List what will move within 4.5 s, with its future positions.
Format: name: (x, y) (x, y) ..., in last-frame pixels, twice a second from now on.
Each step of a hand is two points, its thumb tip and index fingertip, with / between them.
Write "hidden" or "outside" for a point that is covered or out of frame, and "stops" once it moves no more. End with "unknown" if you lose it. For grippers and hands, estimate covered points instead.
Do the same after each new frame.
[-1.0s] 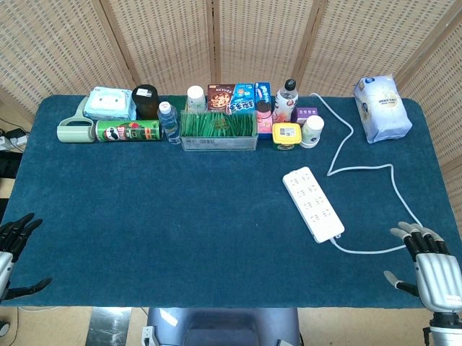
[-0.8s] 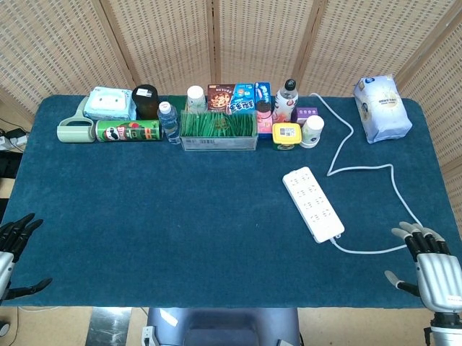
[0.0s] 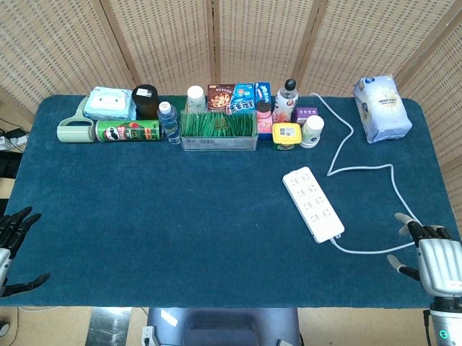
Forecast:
right hand: (388, 256)/(396, 215) (373, 236)/(367, 202) (344, 234)/(330, 211) (337, 237)/(325, 220) (335, 239)/(325, 224) (335, 239)/(326, 225) (335, 238)/(326, 225) (334, 237)/(325, 224) (335, 233)/(326, 218) (347, 238)/(341, 213)

